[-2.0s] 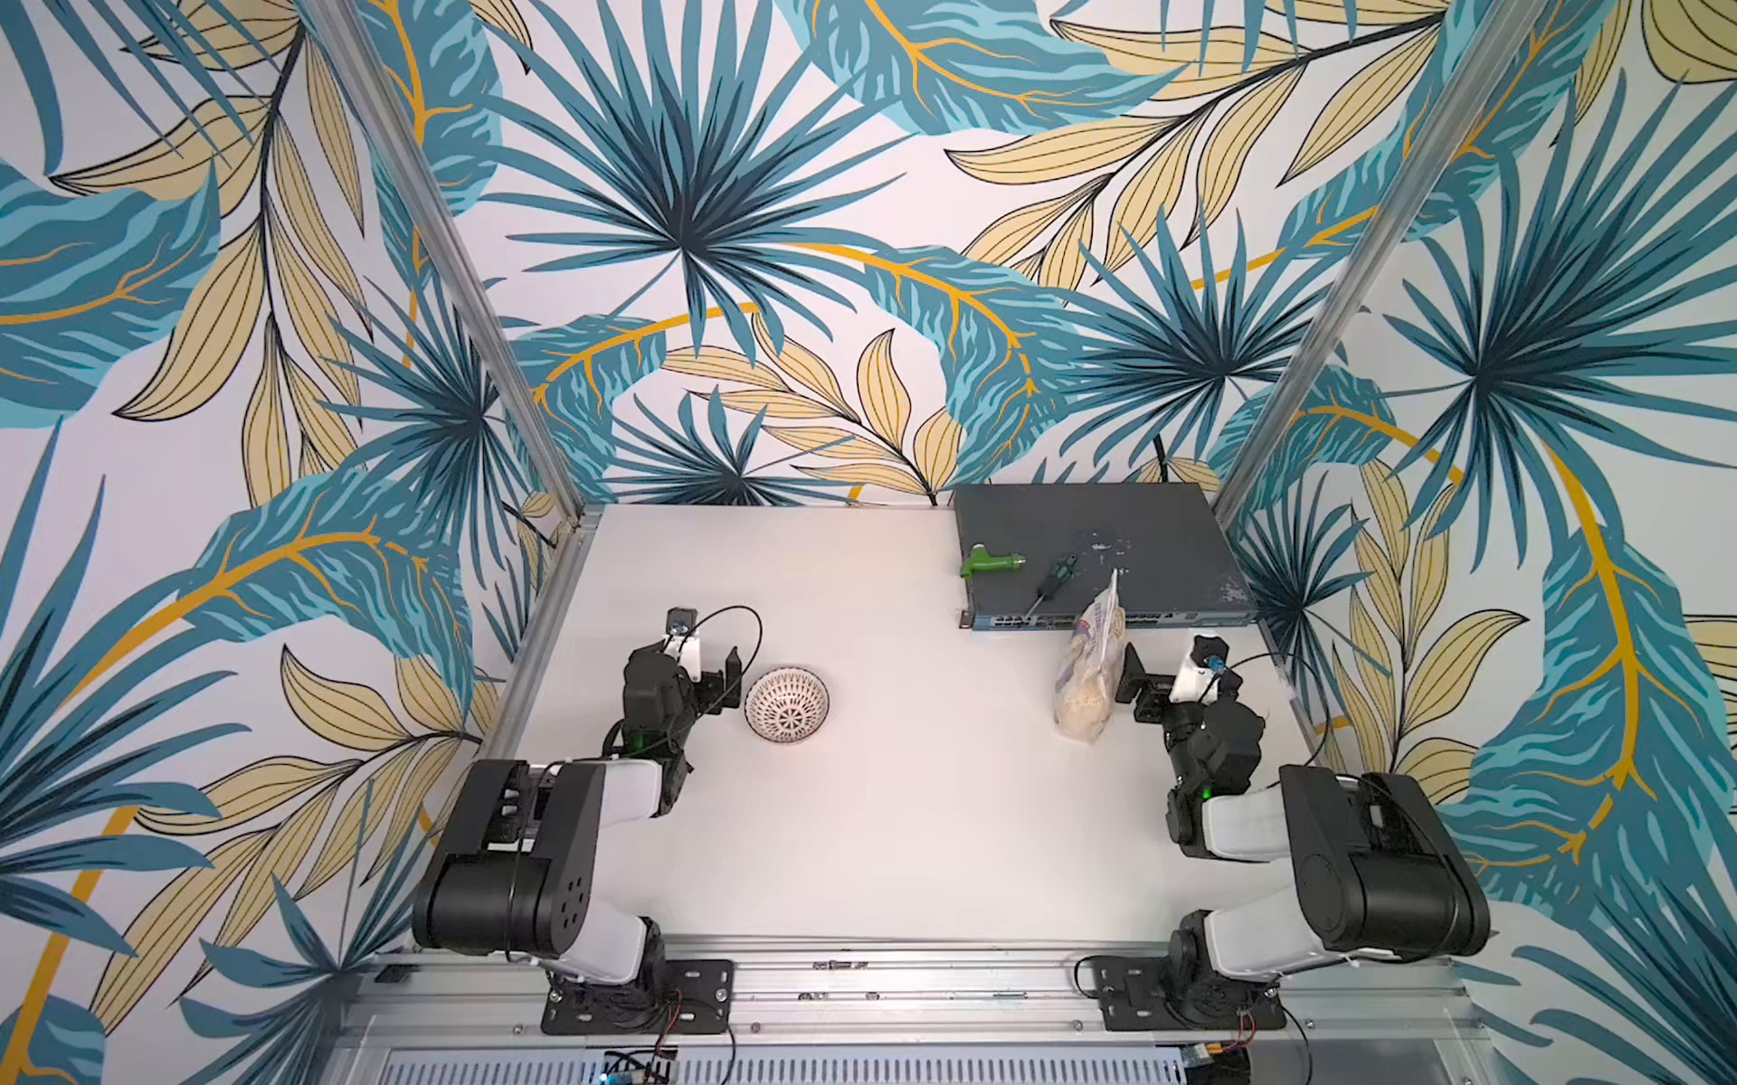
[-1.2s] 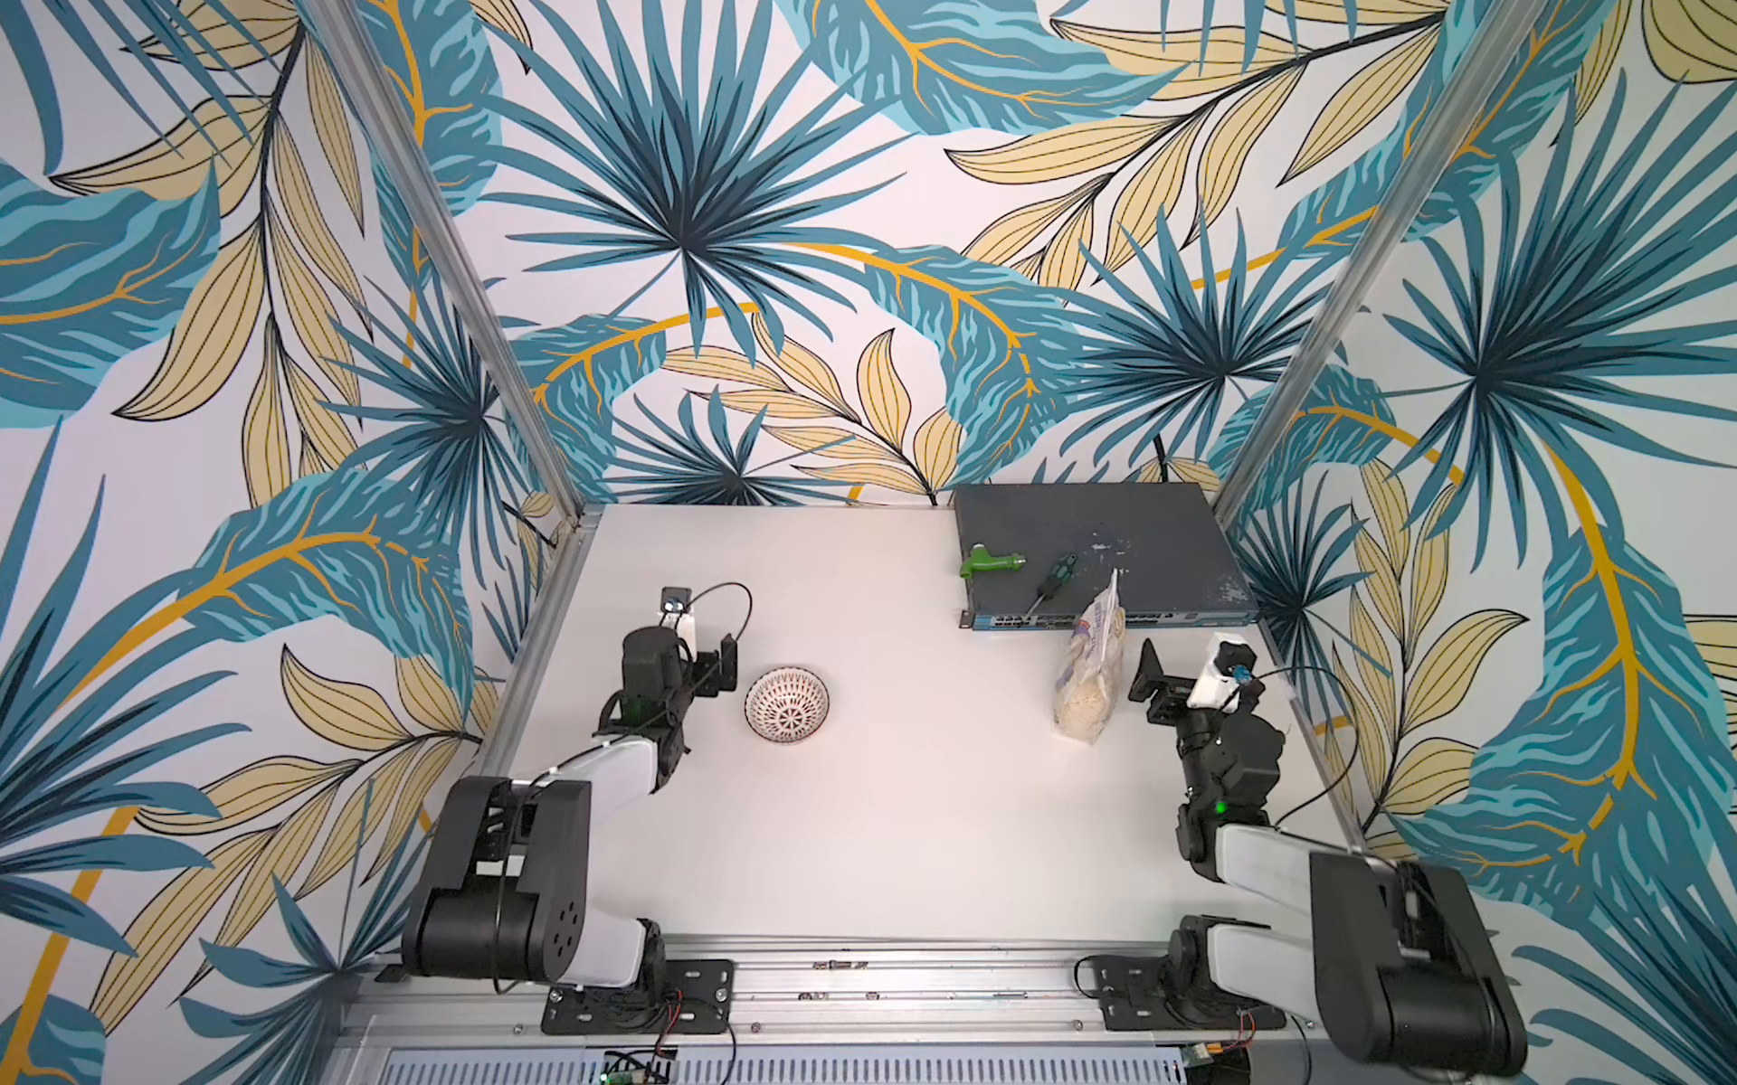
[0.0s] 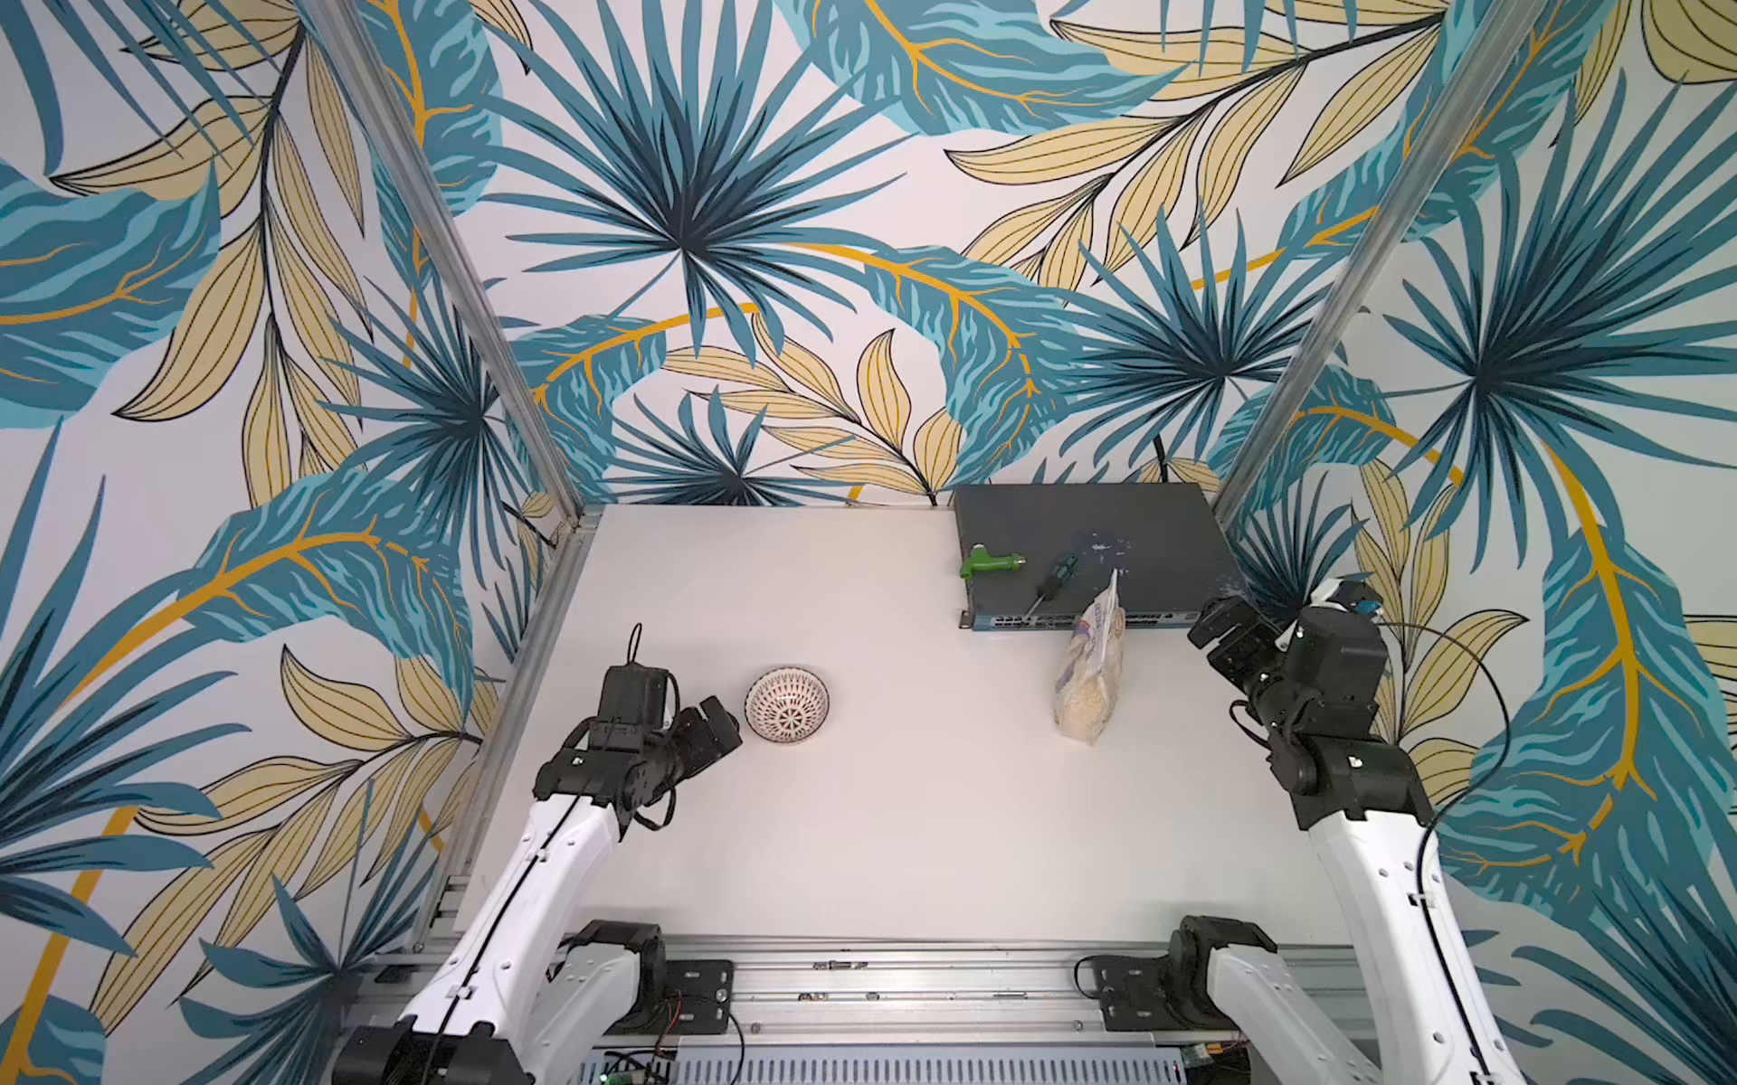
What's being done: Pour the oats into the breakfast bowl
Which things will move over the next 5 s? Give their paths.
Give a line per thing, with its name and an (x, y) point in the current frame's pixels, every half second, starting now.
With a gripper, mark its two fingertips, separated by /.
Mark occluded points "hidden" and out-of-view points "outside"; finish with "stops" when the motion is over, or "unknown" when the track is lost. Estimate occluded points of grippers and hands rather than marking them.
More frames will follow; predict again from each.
white patterned bowl: (787, 705) (788, 705) (794, 707) (827, 726) (892, 771) (909, 795) stops
clear plastic bag of oats: (1091, 667) (1091, 667) (1091, 667) (1091, 667) (1091, 667) (1091, 667) (1084, 670) (1052, 686) (1023, 722) stops
robot's left gripper: (679, 761)/(736, 723) (724, 745)/(764, 714) (756, 727)/(768, 718) (789, 749)/(793, 747) (859, 790)/(864, 788) (862, 809)/(884, 803) (826, 782)/(884, 767) (831, 747)/(891, 729) (851, 727)/(908, 705) (871, 722)/(921, 700) (911, 718)/(954, 697)
robot's right gripper: (1210, 603)/(1270, 655) (1168, 630)/(1223, 679) (1153, 637)/(1204, 684) (1140, 641)/(1191, 686) (1122, 630)/(1174, 673) (1093, 619)/(1149, 651) (1089, 622)/(1112, 629) (1074, 641)/(1078, 641) (1040, 676)/(1053, 676) (1048, 667)/(1063, 670) (1036, 679)/(1045, 683)

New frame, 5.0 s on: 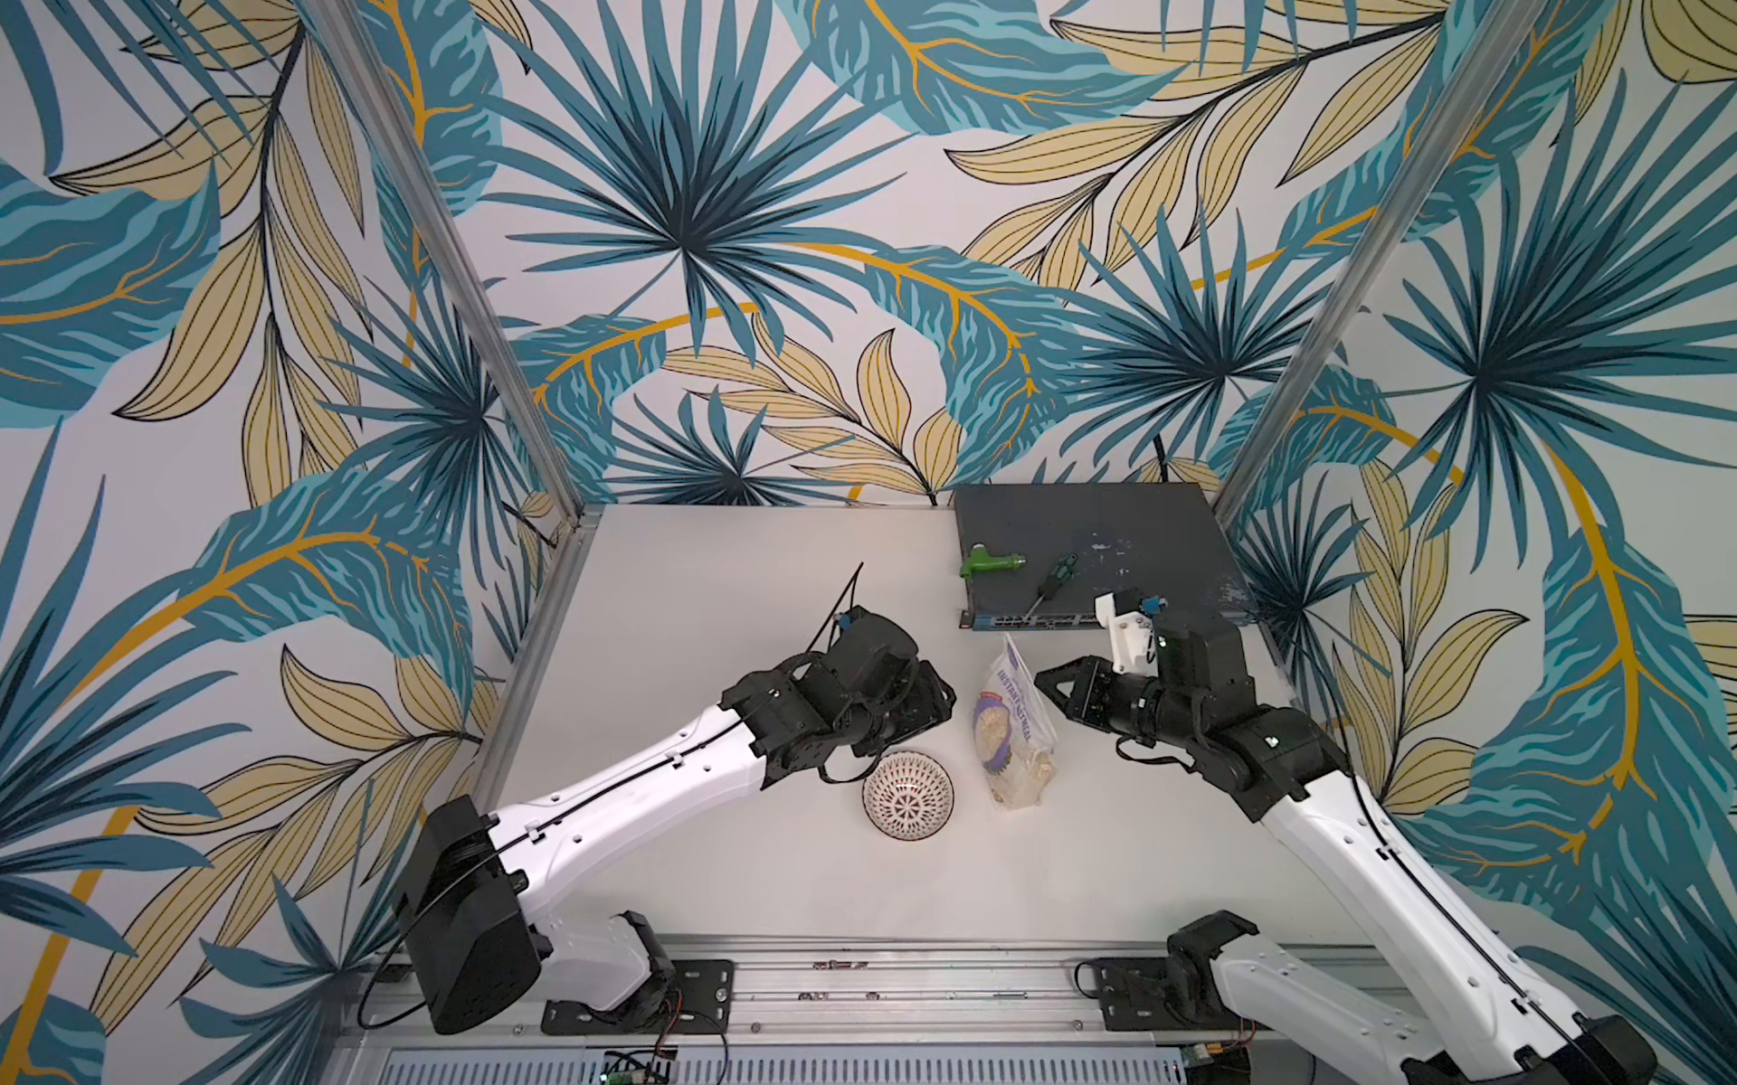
clear plastic bag of oats: (1015, 730) (1015, 730) (1015, 731) (1015, 732) (1015, 732) (1015, 732) (1015, 732) (1018, 731) (1025, 728) (1051, 725) (1060, 733)
robot's left gripper: (911, 718)/(954, 697) (924, 716)/(967, 694) (944, 709)/(983, 687) (1006, 680)/(1034, 665) (1008, 681)/(1020, 674) (1005, 678)/(1018, 670) (1007, 664)/(1023, 654) (1009, 665)/(1019, 658) (1014, 660)/(1014, 659) (1034, 639)/(1039, 637) (1054, 676)/(1074, 667)
robot's right gripper: (1036, 679)/(1045, 683) (1029, 673)/(1037, 676) (1032, 669)/(1034, 670) (1027, 670)/(1029, 671) (1024, 670)/(1027, 671) (1024, 671)/(1027, 671) (1024, 671)/(1027, 671) (1025, 671)/(1027, 671) (1038, 667)/(1040, 668) (1093, 667)/(1096, 668) (1087, 682)/(1090, 683)

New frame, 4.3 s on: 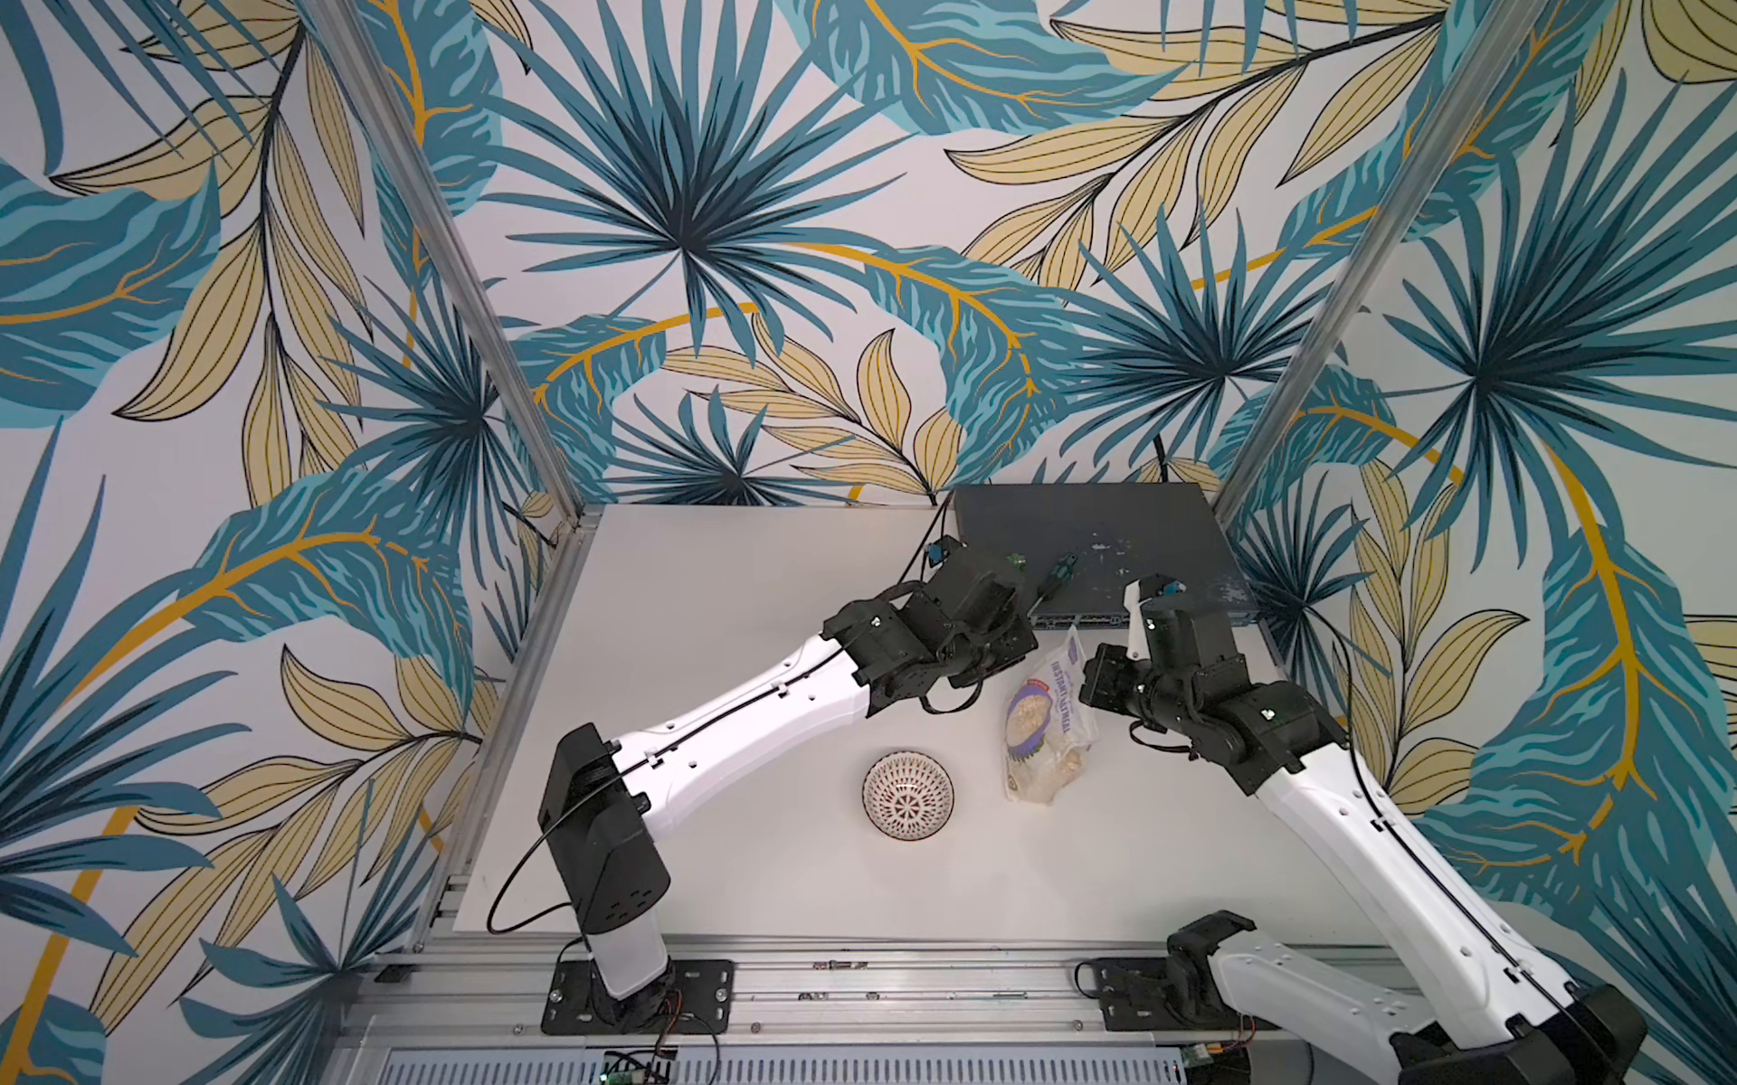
clear plastic bag of oats: (1048, 722) (1057, 730) (1066, 738) (1075, 746) (1073, 747) (1068, 738) (1054, 701) (1059, 718) (1060, 715) (1061, 711) (1064, 686)
robot's left gripper: (1026, 638)/(1027, 637) (1045, 675)/(1064, 666) (1066, 663)/(1087, 653) (1070, 673)/(1085, 666) (1071, 679)/(1085, 673) (1075, 680)/(1076, 680) (1061, 639)/(1062, 638) (1056, 653)/(1058, 652) (1059, 654)/(1060, 653) (1062, 649)/(1064, 648) (1047, 632)/(1048, 632)
robot's right gripper: (1087, 666)/(1089, 666) (1085, 676)/(1087, 677) (1088, 683)/(1091, 684) (1089, 685)/(1091, 687) (1086, 686)/(1089, 687) (1087, 686)/(1089, 687) (1109, 636)/(1112, 637) (1069, 649)/(1089, 654) (1068, 670)/(1094, 674) (1096, 671)/(1100, 671) (1109, 633)/(1112, 634)

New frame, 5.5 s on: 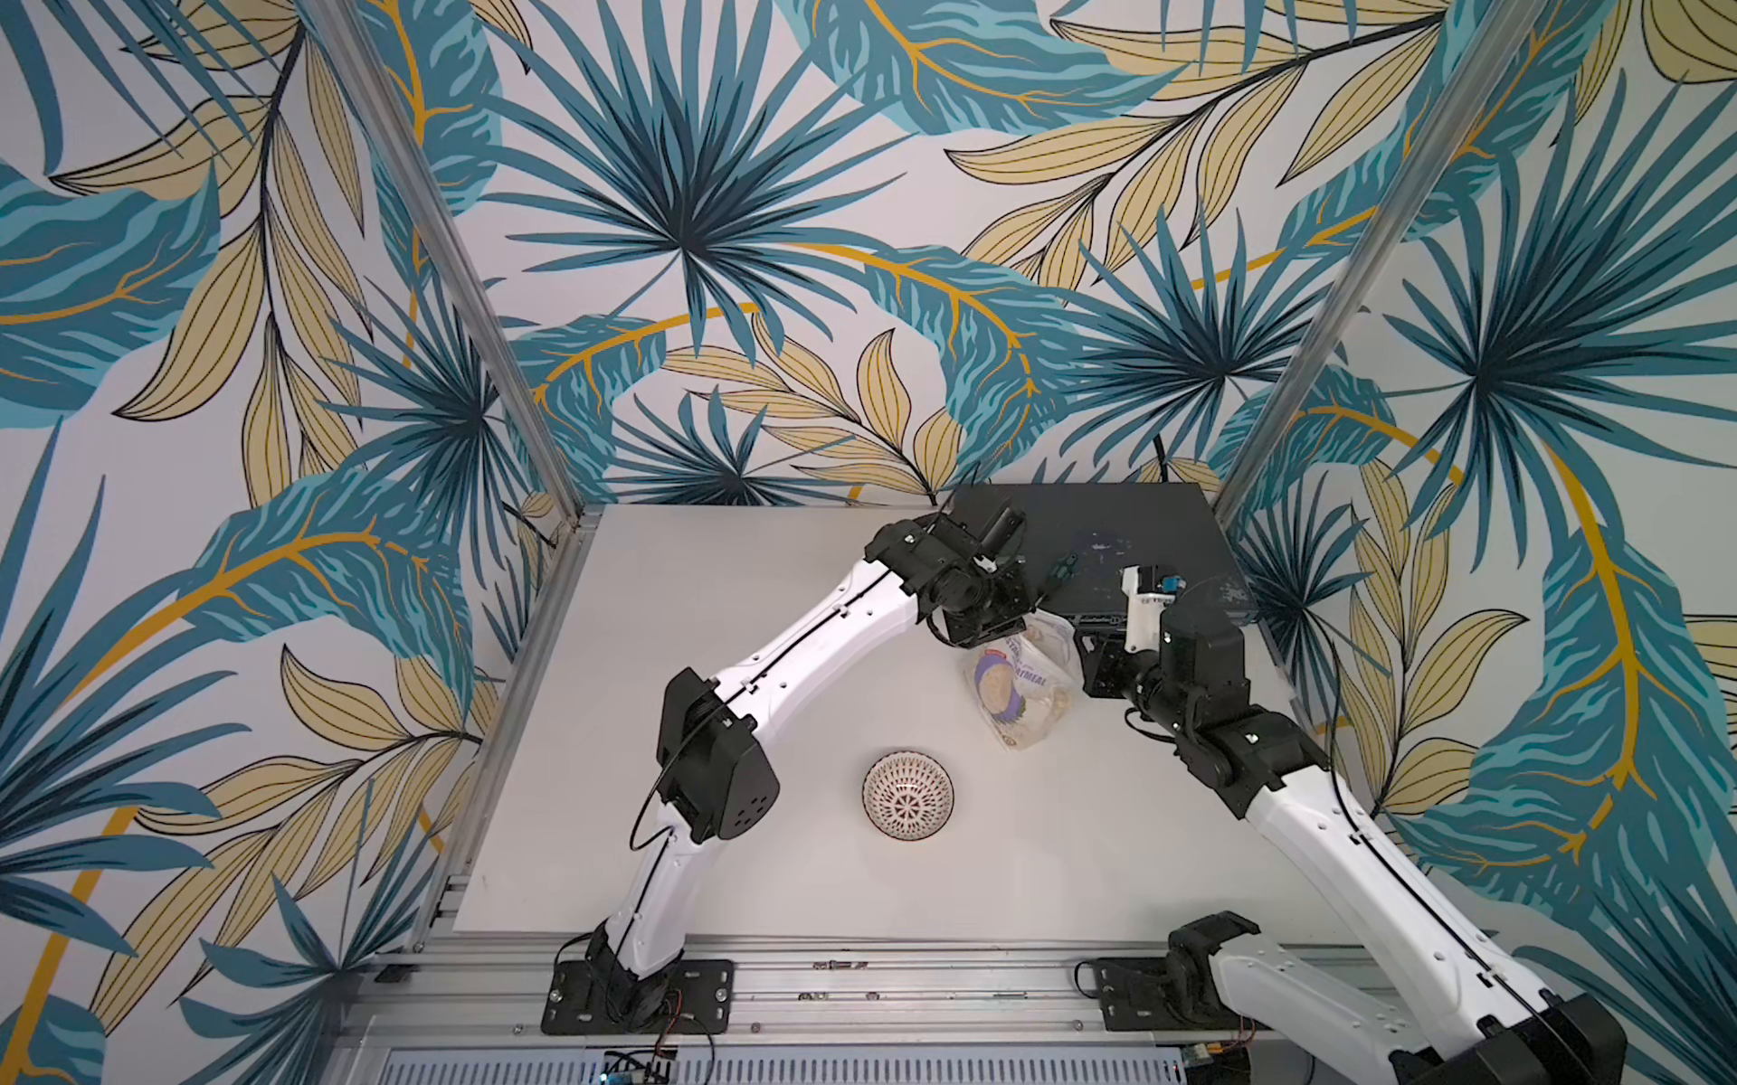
clear plastic bag of oats: (1023, 678) (1012, 678) (1003, 676) (999, 675) (999, 675) (999, 675) (997, 673) (998, 668) (998, 671) (996, 675) (997, 719)
robot's left gripper: (1024, 625)/(1026, 624) (1005, 620)/(1006, 619) (990, 616)/(992, 616) (985, 615)/(987, 614) (987, 616)/(989, 615) (991, 618)/(992, 617) (989, 617)/(990, 616) (985, 611)/(986, 610) (960, 587)/(984, 574) (933, 597)/(969, 579) (886, 646)/(925, 643)
robot's right gripper: (1075, 634)/(1093, 635) (1054, 676)/(1112, 683) (1033, 701)/(1091, 699) (1007, 721)/(1068, 712) (995, 709)/(1056, 692) (985, 708)/(1045, 687) (986, 701)/(1030, 684) (1009, 697)/(1029, 688) (1002, 691)/(1021, 678) (1019, 701)/(1036, 684) (1038, 740)/(1051, 718)

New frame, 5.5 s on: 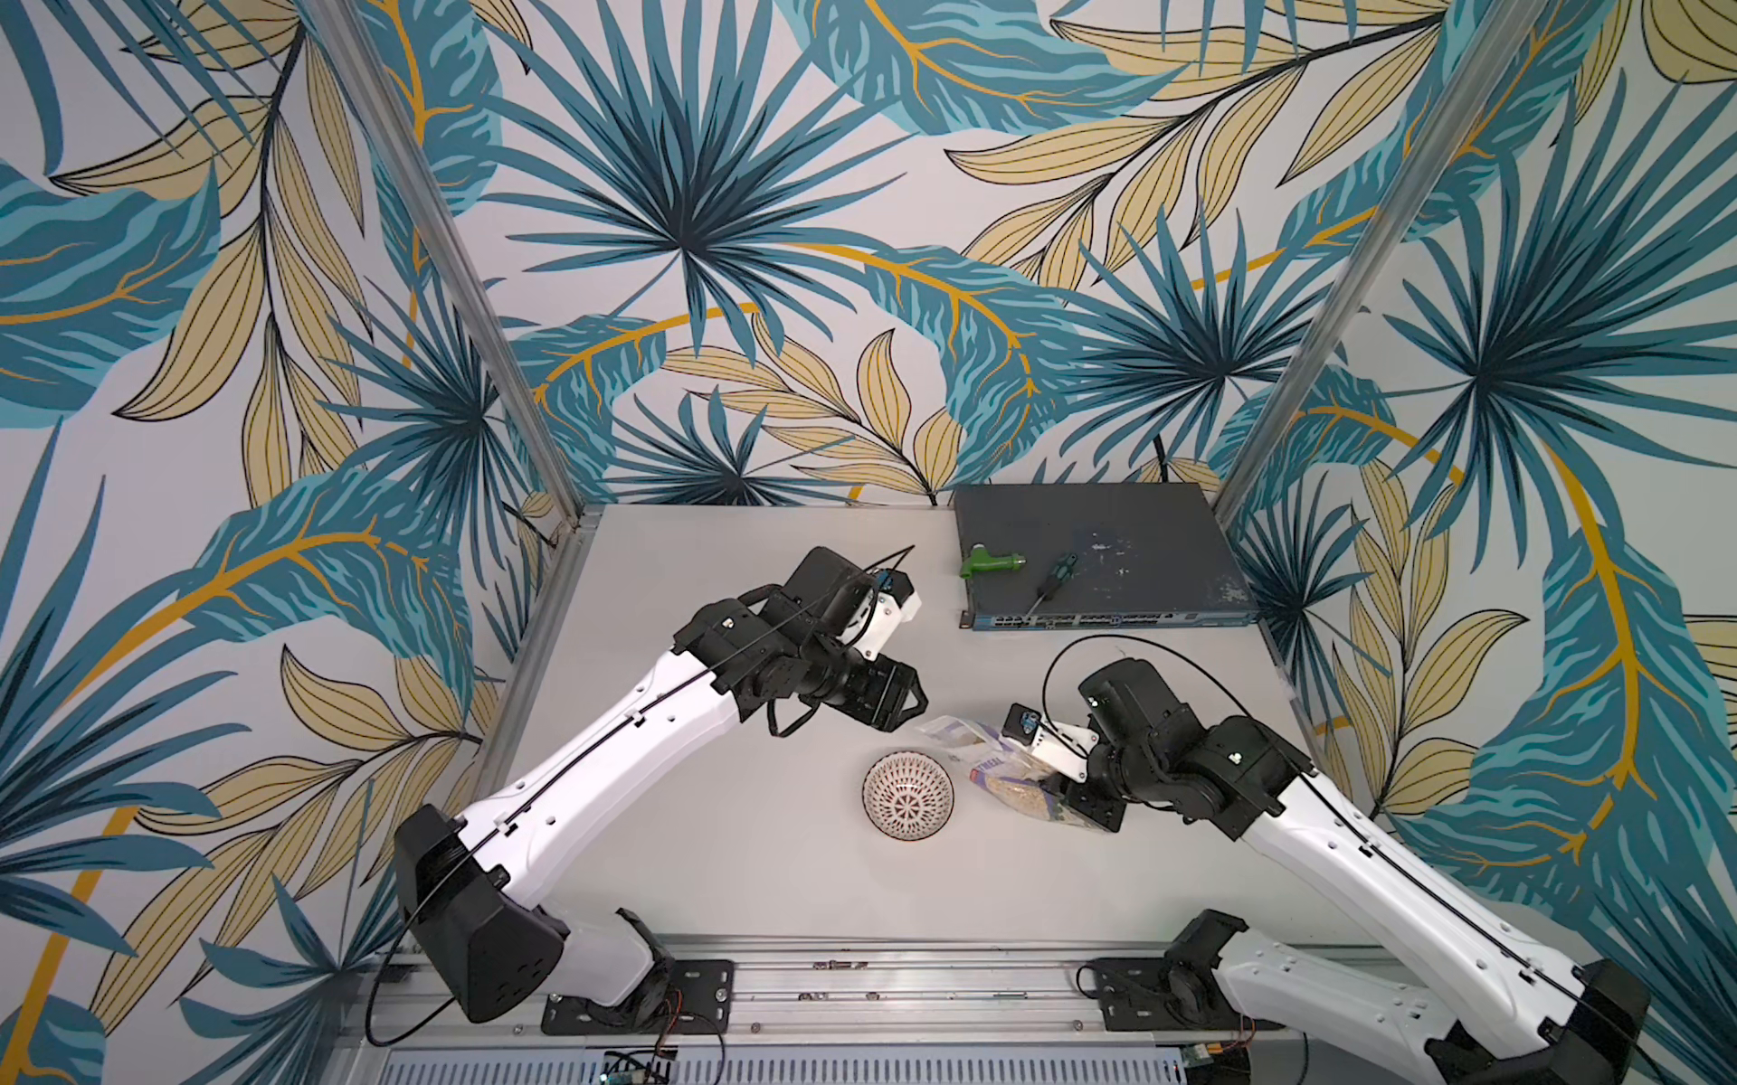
robot's left gripper: (886, 689)/(925, 706) (899, 710)/(921, 727) (914, 714)/(930, 737) (926, 732)/(934, 749) (930, 735)/(938, 752) (916, 732)/(926, 752) (922, 750)/(930, 769) (934, 752)/(939, 764) stops

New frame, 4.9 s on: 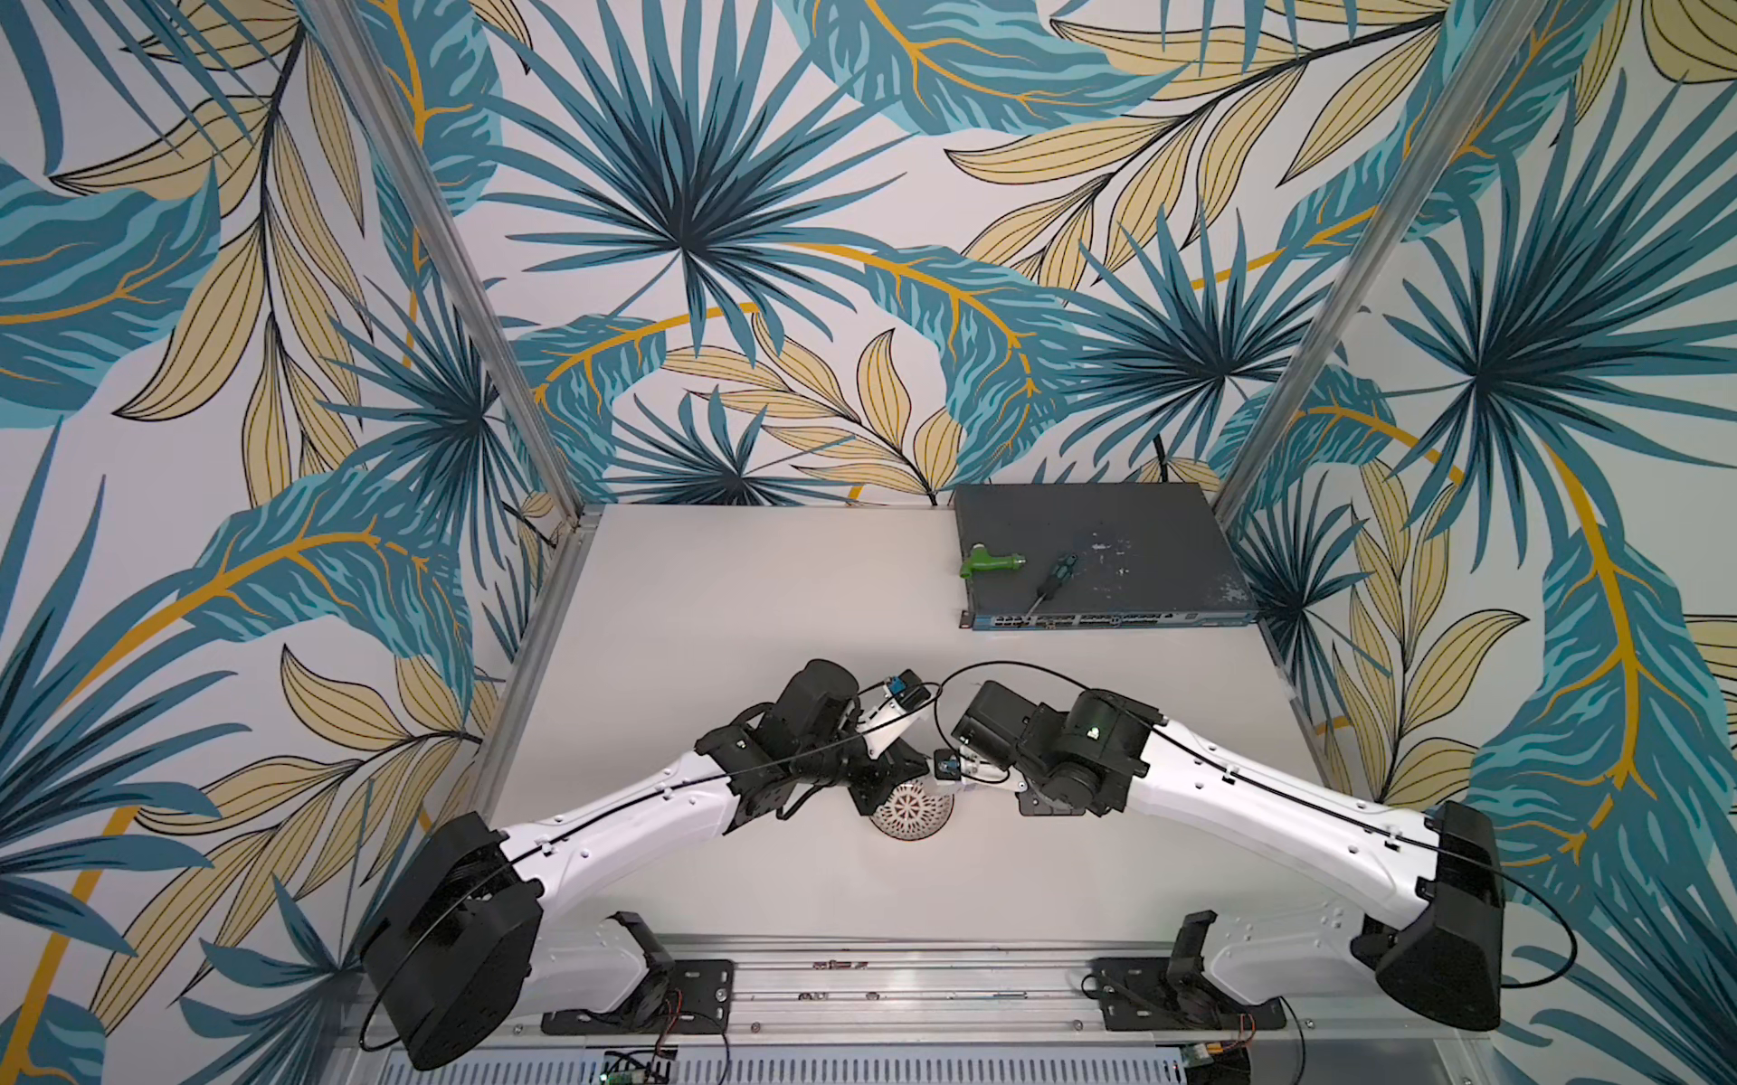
clear plastic bag of oats: (1010, 776) (1006, 768) (1002, 755) (1002, 744) (1004, 735) (1002, 734) (1000, 733) (997, 734) stops
robot's right gripper: (1040, 768)/(1038, 740) (1032, 766)/(1029, 738) (1031, 769)/(1025, 742) (1031, 757)/(1025, 732) (1031, 752)/(1024, 729) (1028, 750)/(1019, 728) (1021, 756)/(1010, 735) stops

